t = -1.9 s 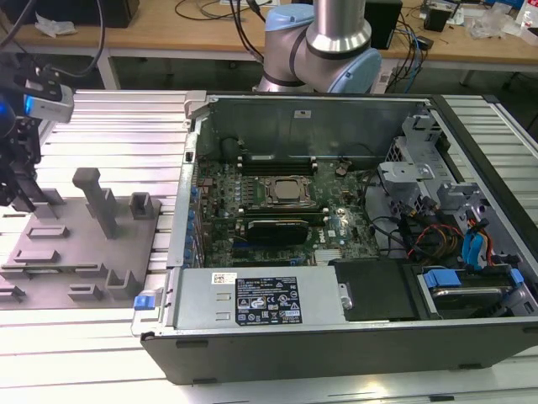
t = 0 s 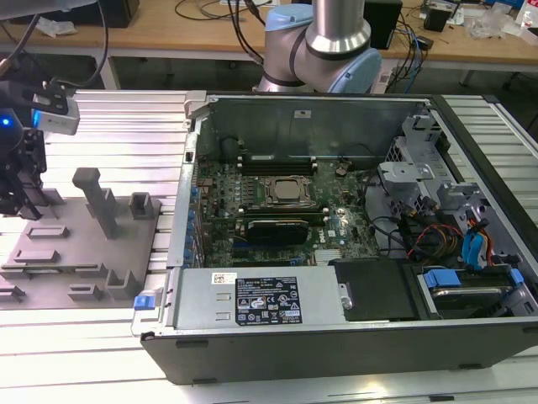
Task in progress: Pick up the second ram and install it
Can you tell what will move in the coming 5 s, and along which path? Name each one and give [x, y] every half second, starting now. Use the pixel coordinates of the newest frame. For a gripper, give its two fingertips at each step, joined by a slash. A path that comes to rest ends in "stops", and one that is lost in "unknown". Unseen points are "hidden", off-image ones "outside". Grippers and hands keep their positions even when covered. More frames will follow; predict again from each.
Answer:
gripper: [33, 211]/[26, 223] [36, 214]/[29, 226] [38, 217]/[31, 229] [40, 219]/[33, 231] [42, 222]/[35, 233] [43, 223]/[36, 235] [44, 226]/[37, 238] [41, 233]/[34, 245] [41, 248]/[34, 261] [45, 257]/[40, 270] [46, 266]/[40, 279]

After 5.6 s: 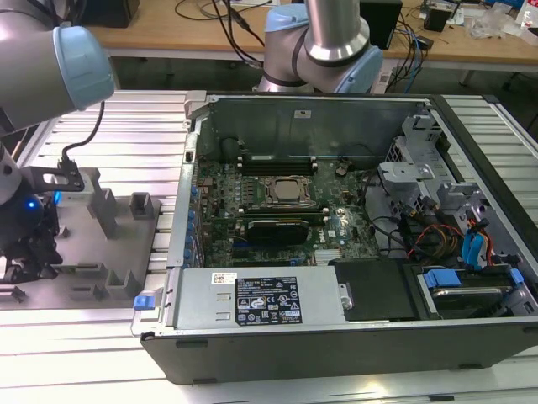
green RAM stick: [51, 268] [51, 268] [51, 268] [51, 268] [51, 268] [50, 268] [48, 267] [46, 264] [43, 260] [39, 255] [34, 250]
gripper: [49, 269]/[44, 281] [49, 269]/[44, 282] [48, 274]/[47, 277] [48, 275]/[47, 277] [48, 275]/[47, 277] [48, 274]/[47, 277] [45, 272]/[44, 274] [43, 269]/[42, 272] [39, 265]/[38, 267] [33, 259]/[32, 261] [30, 255]/[29, 258]

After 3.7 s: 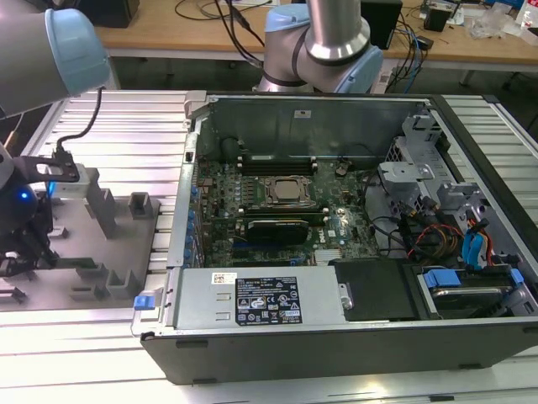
green RAM stick: [45, 263] [41, 258] [37, 253] [33, 248] [29, 242] [24, 236] [20, 230] [15, 224] [11, 219] [8, 214] [5, 206]
gripper: [42, 268]/[41, 270] [37, 263]/[36, 265] [32, 257]/[31, 260] [29, 254]/[28, 256] [24, 248]/[23, 250] [19, 242]/[18, 245] [15, 237]/[14, 239] [10, 231]/[8, 233] [4, 224]/[3, 227] [0, 220]/outside outside

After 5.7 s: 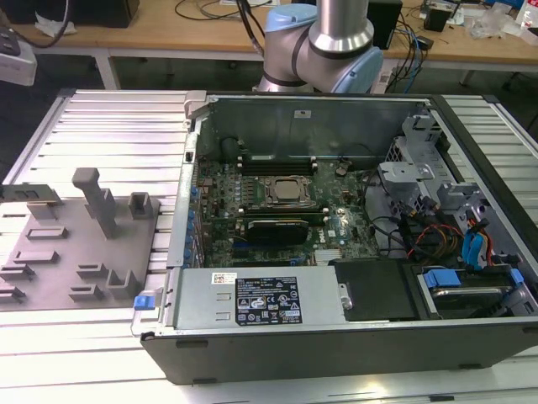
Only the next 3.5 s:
green RAM stick: [0, 194] [0, 187] [0, 180] [0, 173] [0, 158] [0, 145] [0, 133] [0, 125]

